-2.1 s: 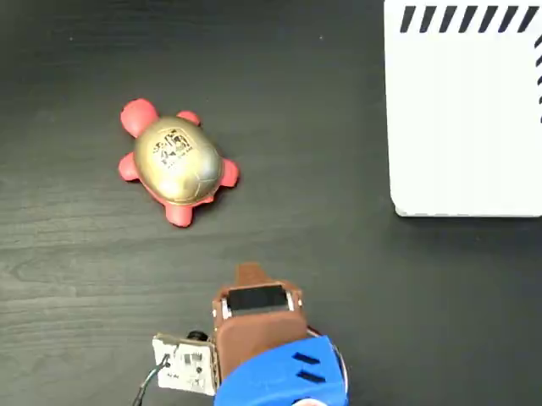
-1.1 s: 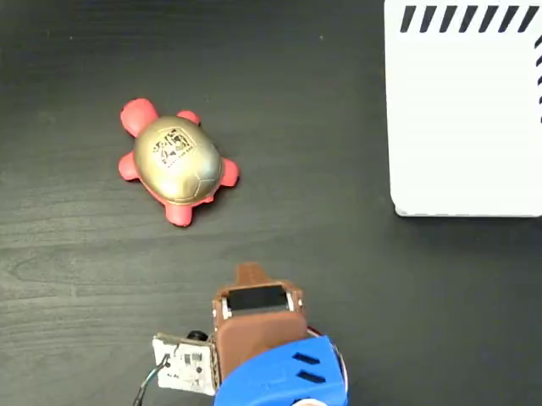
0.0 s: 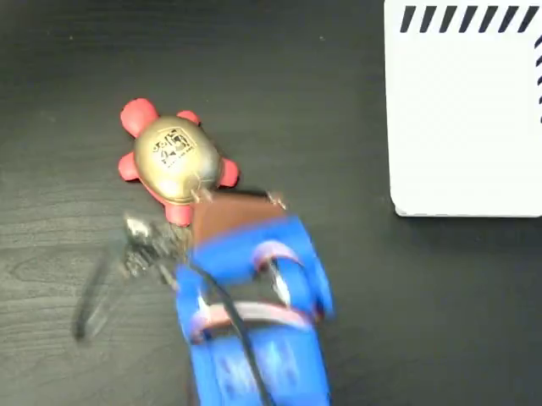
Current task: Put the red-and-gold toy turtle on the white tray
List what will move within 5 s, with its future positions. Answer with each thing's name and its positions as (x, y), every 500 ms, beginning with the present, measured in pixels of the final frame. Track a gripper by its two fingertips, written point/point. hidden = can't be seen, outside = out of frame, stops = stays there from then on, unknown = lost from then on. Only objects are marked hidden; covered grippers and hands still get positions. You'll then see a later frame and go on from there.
brown robot gripper: (239, 228)/(236, 218) (154, 119)/(146, 102) (163, 130)/(179, 111) (131, 155)/(174, 120) (128, 165)/(191, 117) (127, 175)/(210, 113) (128, 180)/(220, 112) (130, 184)/(219, 115) (138, 185)/(218, 120) (147, 181)/(208, 142) (151, 185)/(210, 147)

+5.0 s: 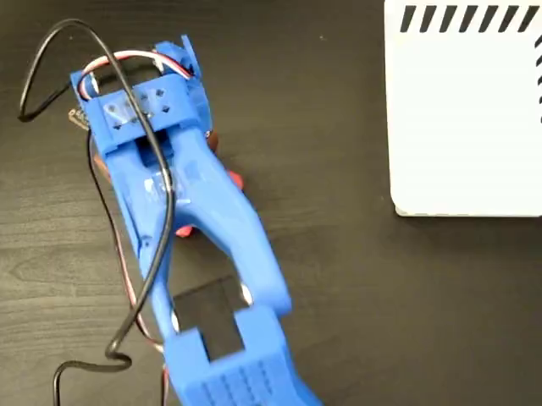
red-and-gold toy turtle: (181, 171) (186, 137) hidden (426, 41) (449, 64) (475, 85) (474, 92) (472, 87) (471, 83) stops
brown robot gripper: (151, 185)/(210, 147) (155, 154)/(214, 114) (315, 95)/(364, 45) (412, 77)/(448, 12) (454, 99)/(478, 31) (484, 120)/(501, 52) (484, 127)/(501, 56) (489, 131)/(515, 47) (478, 99)/(511, 17) outside outside

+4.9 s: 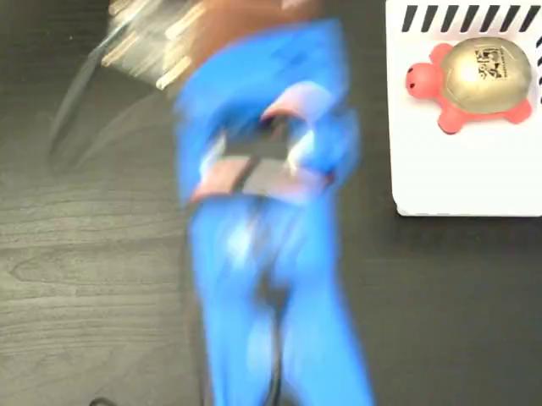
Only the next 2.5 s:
brown robot gripper: outside (206, 117)/(201, 106) (242, 217)/(239, 208) (248, 275)/(245, 266) (248, 282)/(246, 273) (248, 285)/(246, 277)

